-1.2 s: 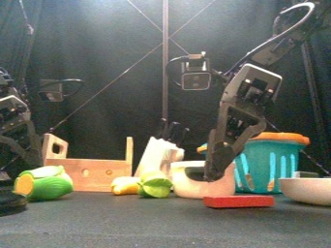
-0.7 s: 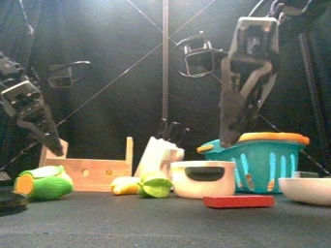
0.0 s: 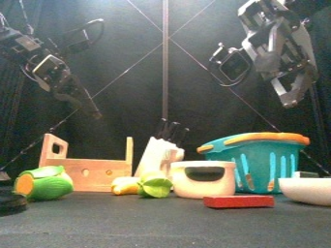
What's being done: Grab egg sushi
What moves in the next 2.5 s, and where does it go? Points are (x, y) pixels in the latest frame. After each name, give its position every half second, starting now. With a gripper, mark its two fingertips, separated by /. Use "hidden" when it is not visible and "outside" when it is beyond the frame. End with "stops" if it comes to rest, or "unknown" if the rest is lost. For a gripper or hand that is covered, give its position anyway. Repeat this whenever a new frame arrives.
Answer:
left gripper: (100, 116)/(97, 118) (103, 110)/(100, 111) (103, 106)/(100, 107) (98, 111)/(96, 112) (97, 113)/(95, 114) (96, 114)/(93, 115)
right gripper: (266, 71)/(288, 106) (310, 94)/(329, 115) outside outside outside outside

